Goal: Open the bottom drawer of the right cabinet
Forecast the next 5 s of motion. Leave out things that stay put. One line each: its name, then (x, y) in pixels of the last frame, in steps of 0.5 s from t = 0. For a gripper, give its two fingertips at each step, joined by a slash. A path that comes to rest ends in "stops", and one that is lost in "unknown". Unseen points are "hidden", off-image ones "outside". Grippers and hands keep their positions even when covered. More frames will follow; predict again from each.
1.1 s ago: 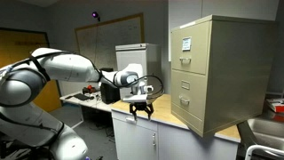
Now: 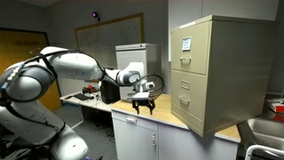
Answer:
gripper: (151, 114)/(139, 114) (159, 102)/(148, 99) (172, 98)/(163, 93) (184, 101)/(176, 94) (189, 105)/(183, 96) (190, 107)/(185, 98) (193, 110)/(187, 101) (190, 105)/(186, 101) (188, 103)/(186, 101) stops

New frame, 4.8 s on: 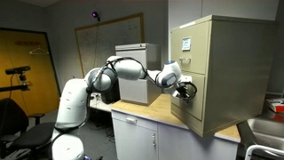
beige metal filing drawer: (187, 95) (186, 96) (185, 97) (181, 99) (178, 100) (176, 102) (174, 103) (172, 104) stops
gripper: (188, 103)/(186, 102) (184, 104)/(183, 103) (177, 106)/(175, 105) (169, 108)/(167, 107) (163, 110)/(161, 108) (157, 111)/(156, 110) (153, 113)/(152, 110) (146, 115)/(145, 112) (145, 115)/(144, 113) (146, 118)/(143, 112) (150, 126)/(140, 116)

